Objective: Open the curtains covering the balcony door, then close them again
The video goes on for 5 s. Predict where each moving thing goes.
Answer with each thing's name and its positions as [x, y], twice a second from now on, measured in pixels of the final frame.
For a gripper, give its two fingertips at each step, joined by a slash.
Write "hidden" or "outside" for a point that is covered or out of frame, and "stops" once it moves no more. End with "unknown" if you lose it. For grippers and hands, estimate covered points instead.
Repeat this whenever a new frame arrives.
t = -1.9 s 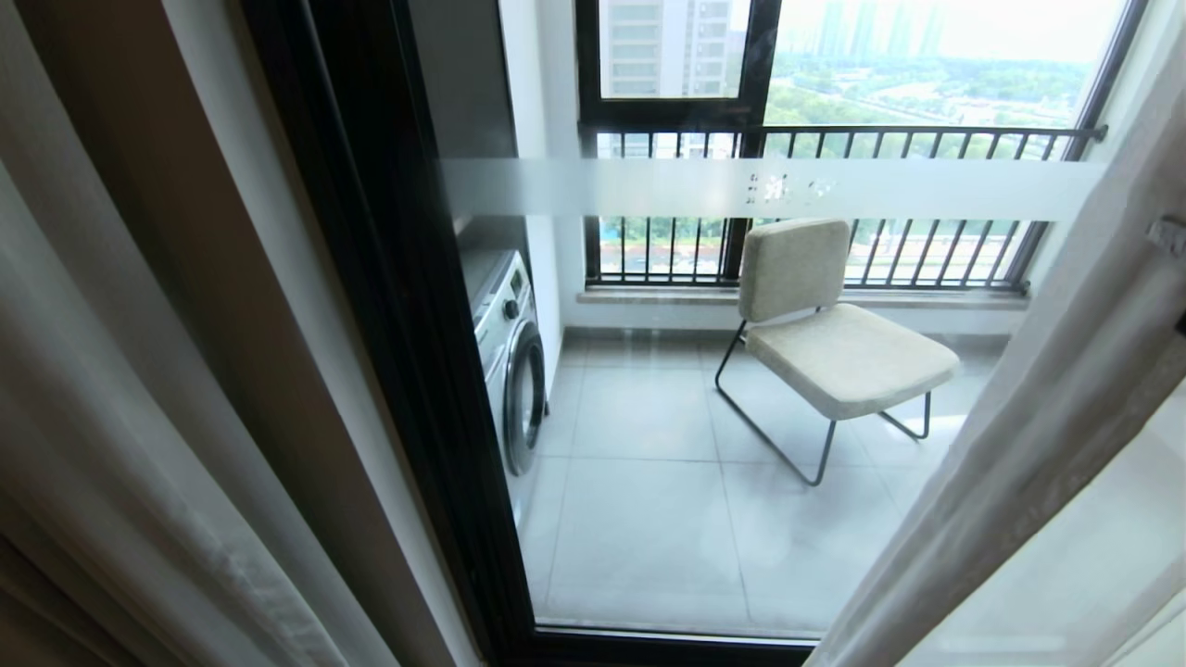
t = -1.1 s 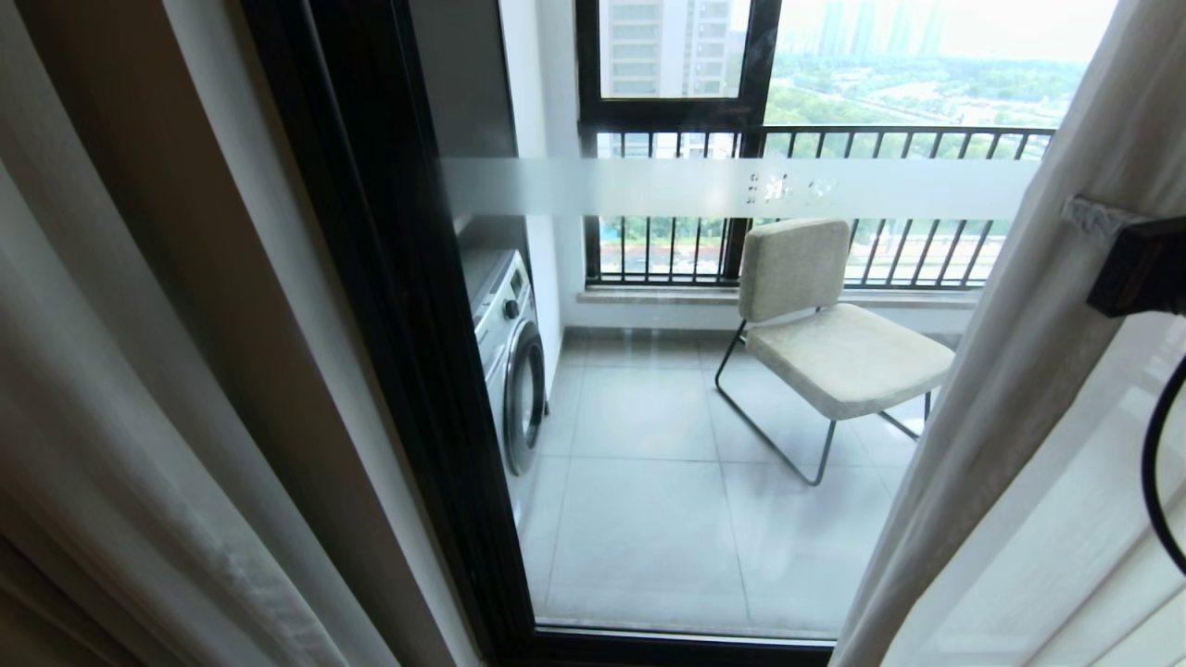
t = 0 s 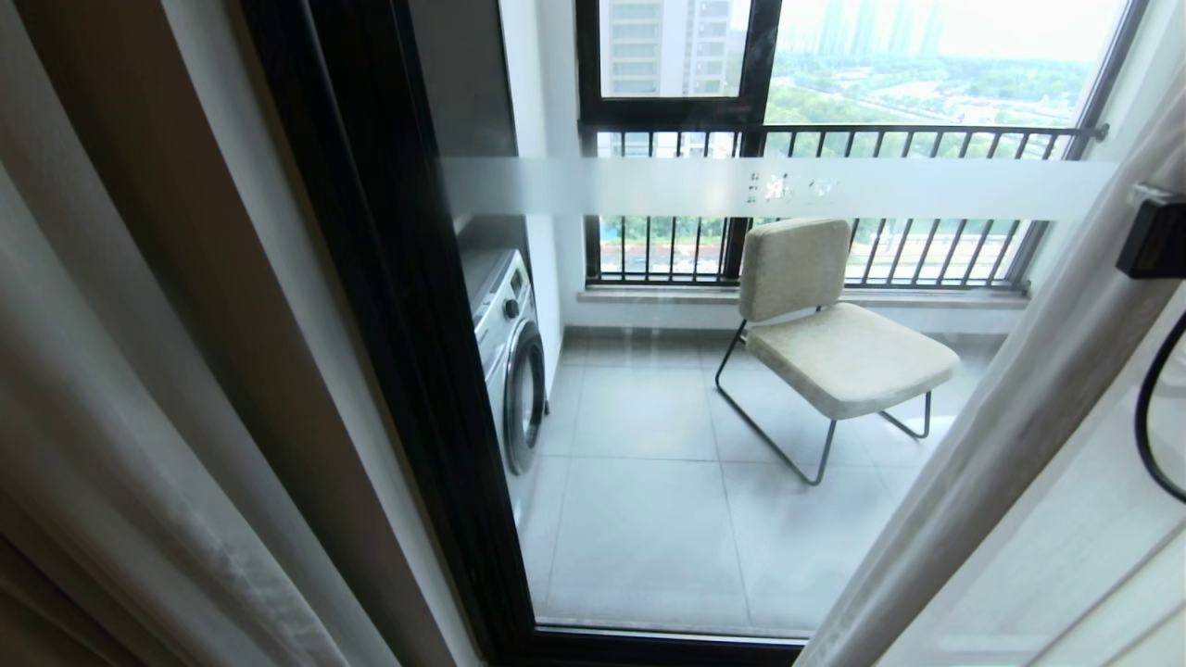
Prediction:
white sheer curtain: [1051, 454] [1069, 474] [1084, 494] [1086, 514] [1094, 519] stops
robot's right gripper: [1114, 185]/[1118, 185] [1082, 188]/[1137, 185] [1091, 205]/outside [1148, 306]/outside [1167, 375]/outside outside outside outside outside outside outside

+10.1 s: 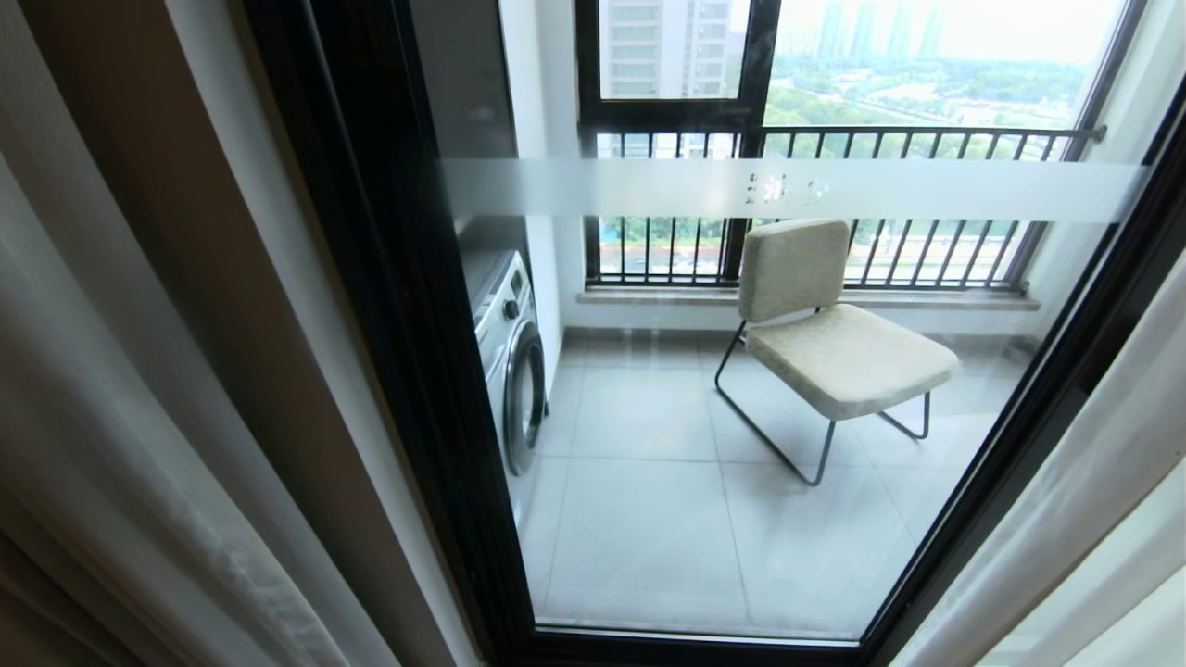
robot's left gripper: outside outside outside outside outside/[47, 200] outside/[75, 186] outside/[92, 169] [10, 195]/[73, 179] [36, 189]/[39, 189] [25, 194]/[29, 193] [50, 172]/[54, 172]

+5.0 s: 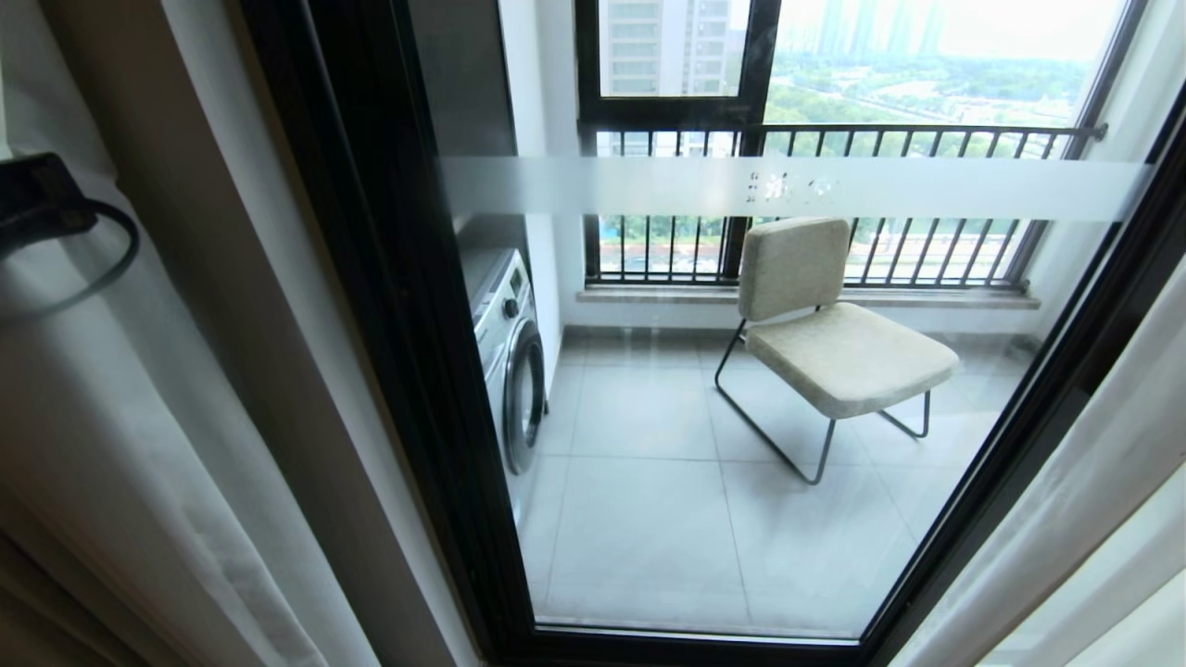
white sheer curtain: [1097, 519] [1097, 519] [1097, 519] [1097, 519] [1097, 519] [1077, 471] [1057, 424] [1035, 379] [988, 360] [941, 342] [877, 332]
white sheer curtain: [128, 419] [140, 406] [152, 394] [161, 384] [165, 382] [162, 378] [159, 374] stops
robot's left gripper: [50, 172]/[54, 172] [105, 127]/[109, 126] [142, 128]/[146, 128] [149, 118]/[153, 117] [176, 119]/[180, 118] [182, 126]/[186, 125] [183, 130]/[188, 130] [185, 131]/[189, 130] [185, 130]/[190, 130] [187, 134]/[191, 134] [187, 147]/[191, 146]

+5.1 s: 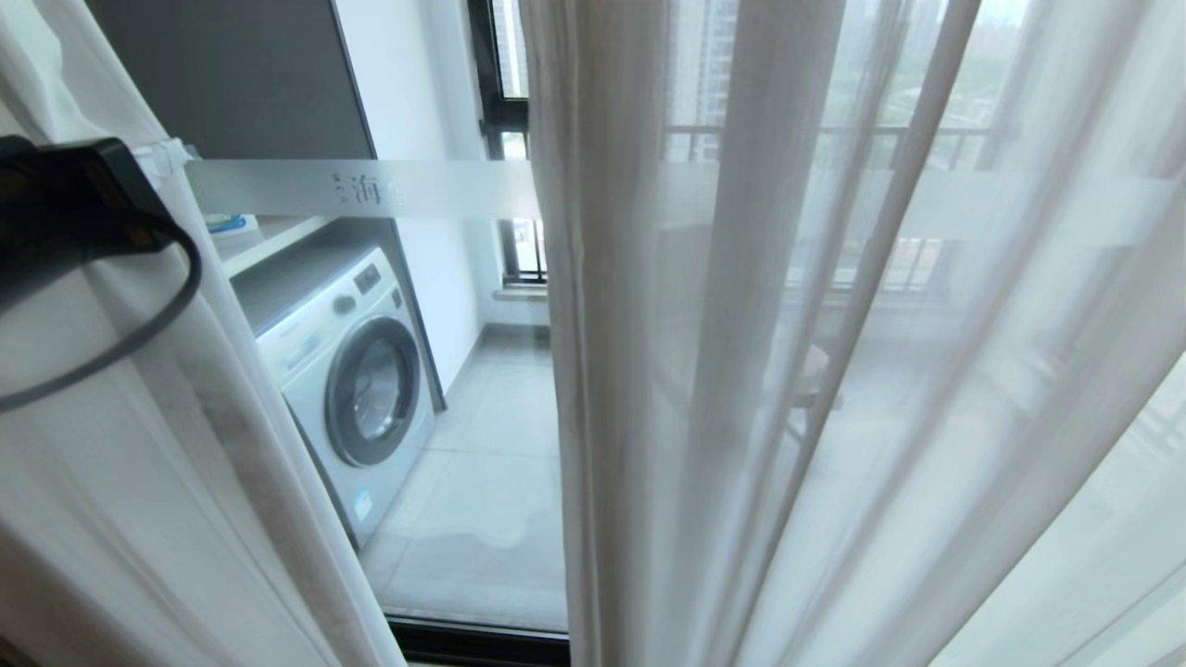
white sheer curtain: [867, 330] [804, 322] [745, 317] [723, 316] [743, 319] [762, 321] [773, 322] [775, 322] [802, 327] [818, 330] [817, 330]
white sheer curtain: [152, 371] [148, 376] [148, 394] [157, 398] [175, 384] [194, 371] [200, 367] [200, 367] [221, 363] stops
robot's left gripper: [186, 147]/[190, 147] [180, 157]/[184, 157] [175, 171]/[180, 170] [177, 172]/[181, 171] [182, 177]/[186, 177] [177, 168]/[181, 168] [179, 164]/[183, 163] [201, 140]/[205, 139] [373, 141]/[376, 141] [426, 143]/[430, 143] [244, 99]/[249, 98]

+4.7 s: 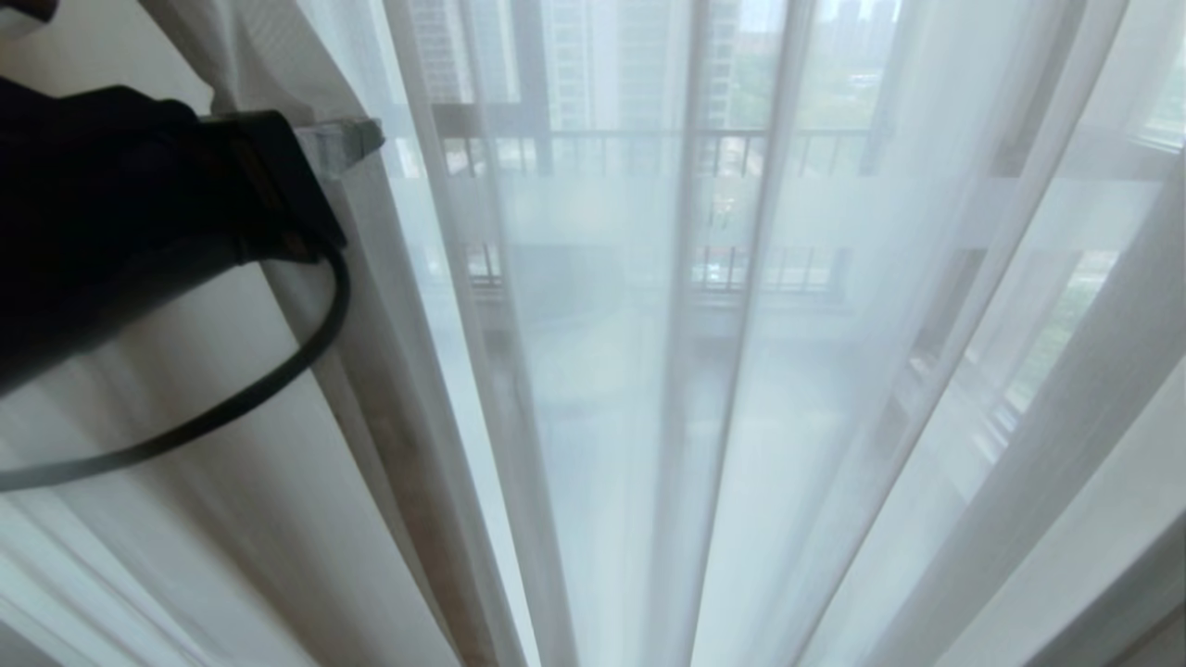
robot's left gripper: [385, 128]/[389, 128] [149, 96]/[154, 95] [18, 139]/[22, 138] [28, 147]/[33, 146] [61, 145]/[83, 139] [40, 155]/[140, 131] outside/[86, 155] outside outside outside [5, 594]/[8, 594]

